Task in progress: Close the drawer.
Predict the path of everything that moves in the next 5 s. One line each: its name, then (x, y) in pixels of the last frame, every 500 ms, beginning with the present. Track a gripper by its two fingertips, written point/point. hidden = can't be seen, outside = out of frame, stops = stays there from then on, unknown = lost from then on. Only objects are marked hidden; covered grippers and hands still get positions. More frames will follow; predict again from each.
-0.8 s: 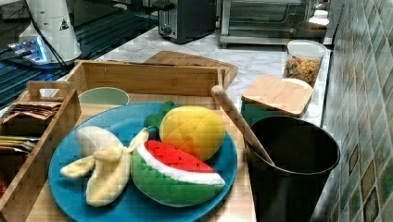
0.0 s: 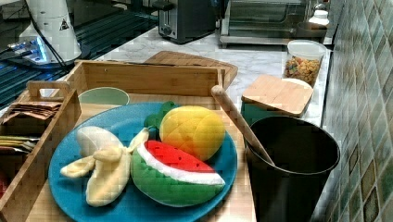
wooden drawer: (148, 92) (148, 92) (148, 92) (148, 92) (148, 92) (148, 92) (148, 92) (148, 92) (147, 93) (146, 98) (146, 102)
light green bowl: (103, 101) (103, 101) (103, 101) (103, 101) (103, 101) (103, 101) (103, 101) (103, 101) (103, 101) (100, 107) (98, 112)
black robot gripper: outside outside outside (195, 27)/(192, 21) (185, 42)/(182, 37) (175, 58)/(173, 53) (165, 68)/(164, 63) (157, 71)/(156, 66) (148, 74)/(147, 68) (150, 77)/(149, 72) (157, 80)/(156, 75)

